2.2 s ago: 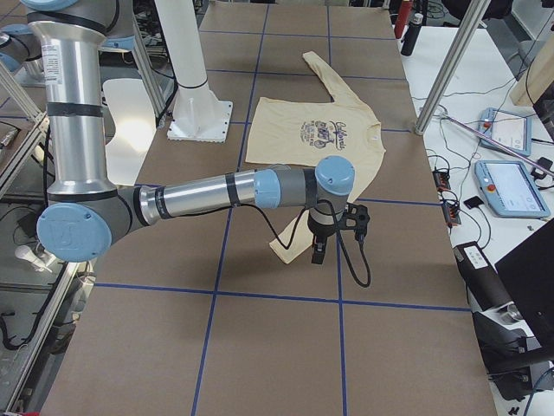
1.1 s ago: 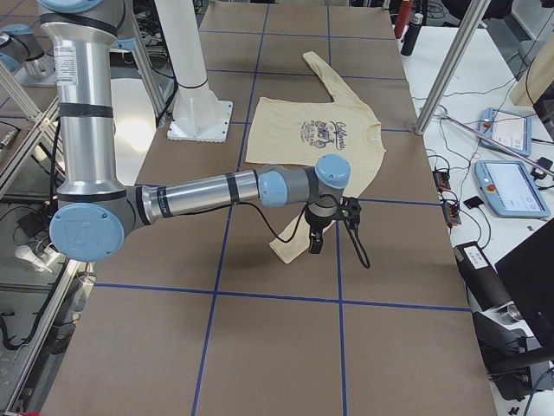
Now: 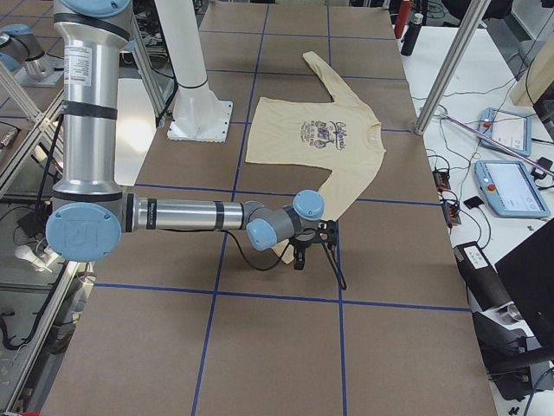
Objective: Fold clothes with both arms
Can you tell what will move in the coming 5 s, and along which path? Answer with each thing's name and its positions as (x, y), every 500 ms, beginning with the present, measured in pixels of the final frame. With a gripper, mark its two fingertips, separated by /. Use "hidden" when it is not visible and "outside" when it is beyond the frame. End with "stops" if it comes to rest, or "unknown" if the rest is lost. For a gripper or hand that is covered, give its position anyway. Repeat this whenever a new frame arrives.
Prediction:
cream long-sleeved shirt: (322, 145) (322, 145) (322, 145) (322, 145) (322, 145) (322, 144) (322, 142) (321, 138) (320, 132) stops
robot's right gripper: (297, 241)/(297, 265) (292, 247)/(292, 268) (287, 250)/(288, 270) (286, 256)/(286, 268) (287, 262)/(287, 262) (293, 240)/(293, 240) (315, 192)/(315, 192) (334, 141)/(334, 141) (350, 100)/(350, 100) (345, 85)/(345, 85) (343, 80)/(343, 80)

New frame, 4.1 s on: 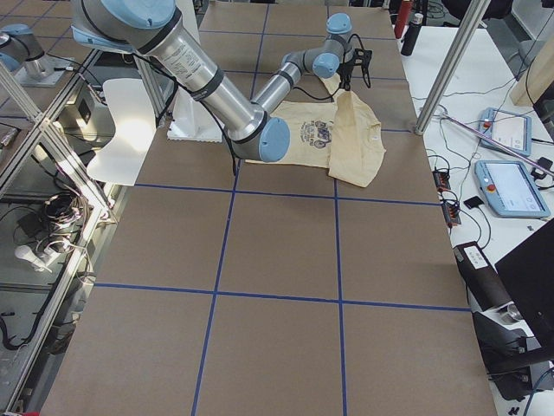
robot's left gripper: outside outside outside outside (318, 9)/(315, 14) (317, 37)/(315, 41) (314, 46)/(313, 50) (314, 49)/(313, 53) stops
robot's right gripper: (349, 92)/(349, 92) (344, 84)/(344, 84) (344, 77)/(343, 79) (346, 60)/(341, 74) (340, 81)/(332, 97) (339, 117)/(331, 135) (337, 137)/(330, 157) (334, 142)/(327, 161) stops

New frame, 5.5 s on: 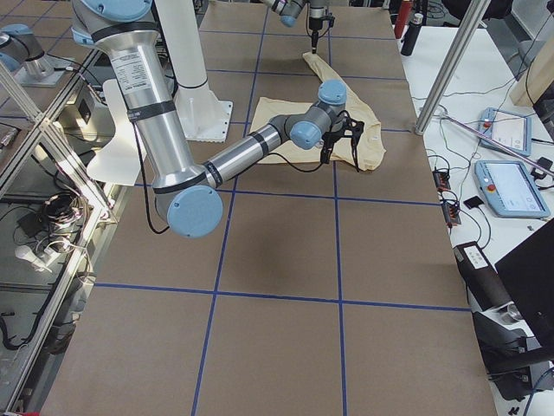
robot's left gripper: (314, 53)/(314, 54) (316, 52)/(316, 52) (327, 56)/(327, 56) (340, 73)/(340, 73) (343, 105)/(343, 105) (335, 129)/(335, 129) (334, 139)/(334, 139) (332, 132)/(340, 135) (326, 110)/(332, 112) (323, 81)/(325, 82) (326, 74)/(328, 75)
robot's right gripper: (334, 143)/(327, 162) (334, 143)/(327, 163) (334, 155)/(328, 175) (332, 173)/(328, 194) (331, 179)/(327, 201) (331, 182)/(326, 203) (331, 185)/(326, 206) (326, 175)/(321, 196) (306, 153)/(298, 171) (278, 150)/(267, 166) (263, 152)/(252, 168)

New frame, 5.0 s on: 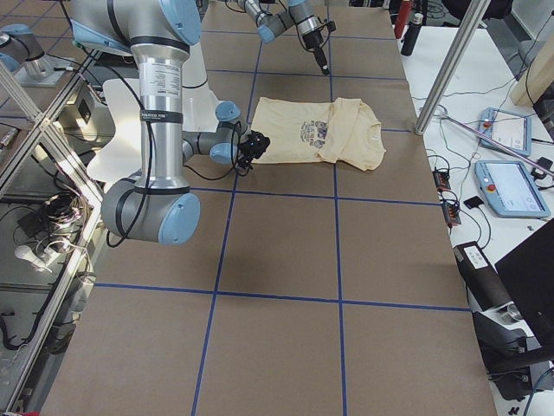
robot's left gripper: (326, 74)/(328, 75) (326, 73)/(328, 74) (326, 73)/(328, 74) (326, 73)/(328, 74) (326, 72)/(328, 74) (326, 71)/(328, 72) (326, 70)/(328, 71) (320, 69)/(323, 69) (285, 83)/(288, 86) (260, 87)/(263, 93) (257, 92)/(260, 98)
robot's right gripper: (265, 152)/(253, 168) (253, 153)/(241, 167) (248, 153)/(239, 164) (247, 155)/(240, 164) (247, 156)/(240, 164) (247, 157)/(241, 164) (245, 158)/(245, 158) (248, 155)/(248, 155) (247, 152)/(247, 152) stops

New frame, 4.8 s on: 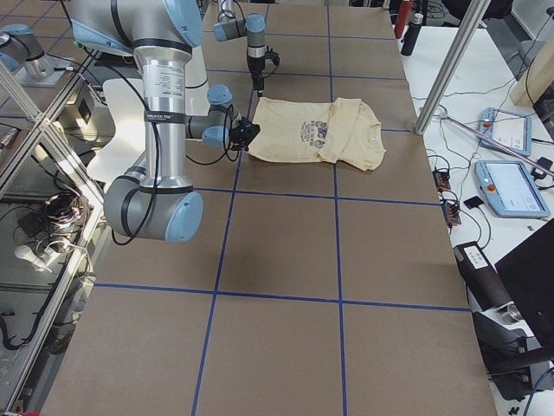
cream long-sleeved shirt: (317, 132) (317, 132) (317, 132) (317, 132) (317, 132) (316, 131) (313, 130) (300, 125) (306, 126) (315, 128) (325, 130)
robot's left gripper: (257, 91)/(260, 97) (258, 93)/(262, 99) (259, 94)/(263, 100) (260, 95)/(262, 101) (260, 96)/(263, 102) (261, 99)/(262, 99) (256, 92)/(256, 92) (249, 79)/(249, 79) (250, 75)/(250, 75) (291, 78)/(291, 78) (325, 73)/(325, 73)
robot's right gripper: (247, 150)/(247, 150) (248, 150)/(248, 150) (248, 150)/(248, 150) (248, 150)/(248, 150) (248, 150)/(248, 150) (248, 150)/(248, 150) (244, 148)/(244, 148) (229, 140)/(229, 140) (233, 137)/(233, 137) (276, 138)/(276, 138) (321, 145)/(321, 145)

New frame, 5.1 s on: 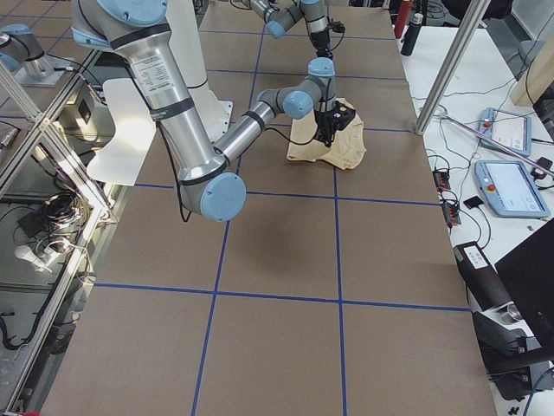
cream long-sleeved shirt: (326, 131) (329, 132) (331, 133) (331, 133) (331, 133) (331, 133) (331, 133) (331, 133) (325, 134) (307, 138) (288, 142)
robot's left gripper: (328, 74)/(328, 74) (345, 87)/(345, 87) (355, 95)/(355, 95) (355, 95)/(355, 96) (354, 90)/(358, 93) (352, 83)/(355, 85) (350, 82)/(354, 84) (350, 82)/(353, 83) (350, 81)/(353, 83) (349, 80)/(353, 82) (343, 78)/(346, 79)
robot's right gripper: (327, 146)/(327, 146) (348, 156)/(348, 156) (355, 164)/(355, 164) (356, 163)/(356, 163) (361, 151)/(355, 157) (335, 140)/(322, 152) (314, 144)/(300, 154) (308, 148)/(295, 158) (303, 152)/(297, 156) (285, 150)/(285, 150) (242, 141)/(242, 141)

